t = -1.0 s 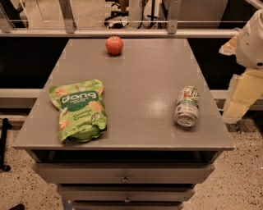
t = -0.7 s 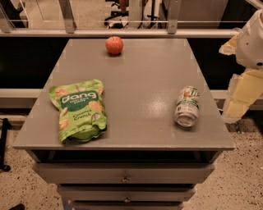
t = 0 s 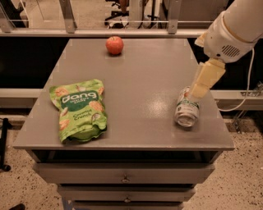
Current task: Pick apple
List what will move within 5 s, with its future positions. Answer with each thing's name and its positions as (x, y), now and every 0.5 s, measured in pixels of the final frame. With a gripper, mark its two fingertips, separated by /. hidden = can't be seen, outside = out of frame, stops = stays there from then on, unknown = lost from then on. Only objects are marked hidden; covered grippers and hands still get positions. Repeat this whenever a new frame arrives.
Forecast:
red apple: (114, 46) (114, 46) (114, 46) (114, 46) (114, 46) (114, 46) (114, 46) (114, 46) (114, 46) (115, 42) (115, 38)
robot gripper: (193, 99)/(196, 42) (163, 89)/(172, 39) (157, 89)/(169, 40) (141, 82)/(159, 39) (124, 69)/(146, 36) (112, 60)/(135, 34) (101, 55)/(125, 34) (98, 54)/(119, 36) (99, 53)/(117, 38) (103, 50)/(118, 35) (106, 46)/(119, 32)

